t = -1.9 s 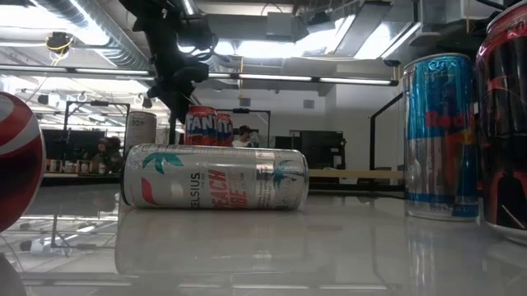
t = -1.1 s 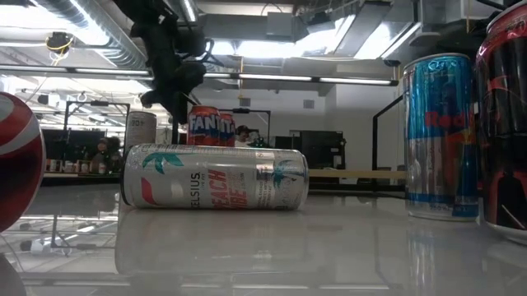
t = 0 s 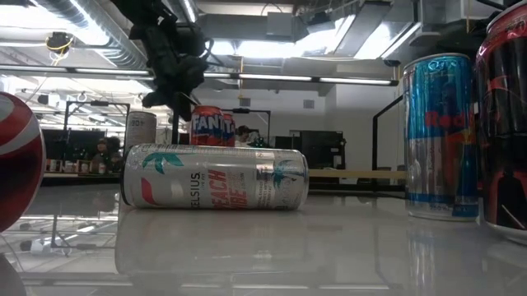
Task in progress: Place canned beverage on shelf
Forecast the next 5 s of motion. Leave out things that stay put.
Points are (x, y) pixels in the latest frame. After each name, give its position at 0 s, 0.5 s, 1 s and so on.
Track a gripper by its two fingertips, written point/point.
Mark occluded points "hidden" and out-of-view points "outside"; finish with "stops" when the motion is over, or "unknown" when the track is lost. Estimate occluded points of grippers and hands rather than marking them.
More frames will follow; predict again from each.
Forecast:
left gripper: (186, 123)/(190, 119) (178, 80)/(184, 76) outside outside outside (73, 48)/(81, 45) (73, 49)/(81, 46) outside outside outside outside

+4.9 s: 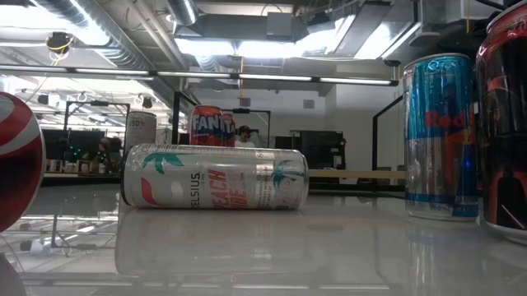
right gripper: outside outside outside outside outside outside (445, 28)/(455, 31) (435, 26)/(441, 29) stops

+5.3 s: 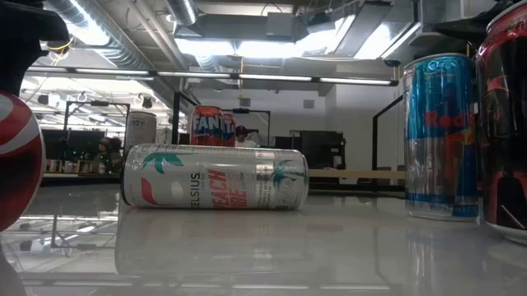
orange Fanta can: hidden hidden hidden hidden (155, 72) (197, 57) (266, 32) (308, 16) stops
left gripper: outside outside outside outside (191, 81)/(148, 89) (232, 62)/(193, 80) (300, 30)/(267, 65) (341, 12)/(311, 56) stops
right gripper: (432, 25)/(437, 29) (432, 25)/(437, 29) (432, 25)/(437, 29) (432, 25)/(437, 28) (431, 25)/(436, 28) (429, 21)/(429, 32) (426, 15)/(417, 39) (429, 8)/(410, 43) (441, 0)/(408, 45) (453, 0)/(417, 29) (413, 0)/(382, 27)

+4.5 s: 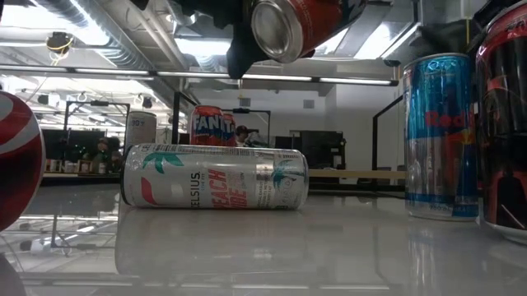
orange Fanta can: (308, 16) (307, 13) (305, 10) (303, 7) (303, 6) (305, 10) (303, 9) (302, 4) (302, 4) (304, 5) (307, 7)
left gripper: (341, 11)/(312, 55) (340, 8)/(313, 52) (340, 5)/(314, 49) (339, 2)/(315, 46) stops
right gripper: (453, 0)/(417, 29) (413, 0)/(382, 27) (374, 0)/(346, 26) (342, 0)/(317, 24) (342, 0)/(316, 22) (342, 0)/(316, 24) stops

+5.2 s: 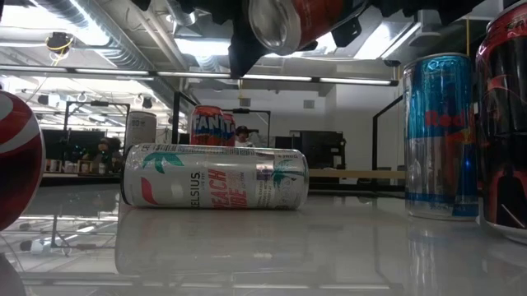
orange Fanta can: (308, 8) (310, 8) (310, 7) (315, 17) (325, 34) (313, 29) (308, 72) (302, 116) (310, 124) (319, 132) (330, 135)
left gripper: (342, 2)/(316, 45) (343, 2)/(317, 46) (343, 2)/(318, 44) (337, 5)/(313, 52) (297, 13)/(287, 69) (236, 30)/(231, 67) (233, 37)/(224, 67) (231, 44)/(218, 67) (237, 60)/(223, 80) (242, 77)/(227, 94) (245, 84)/(229, 99)
right gripper: (340, 0)/(313, 25) (340, 0)/(313, 26) (340, 0)/(313, 25) (346, 1)/(318, 30) (353, 4)/(331, 36) (316, 2)/(331, 29) (303, 51)/(323, 67) (291, 99)/(315, 105) (298, 108)/(323, 111) (306, 117)/(331, 116) (318, 122)/(340, 118)

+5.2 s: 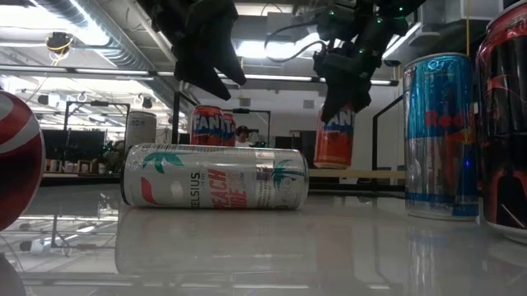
right gripper: (324, 123)/(344, 118) (323, 123)/(343, 118) (322, 123)/(343, 118) (314, 107)/(340, 108) (332, 91)/(343, 91) (345, 88)/(349, 84) (341, 93)/(346, 89) (335, 98)/(341, 95) (332, 104)/(338, 101) (332, 111)/(338, 108) (333, 119)/(338, 115)

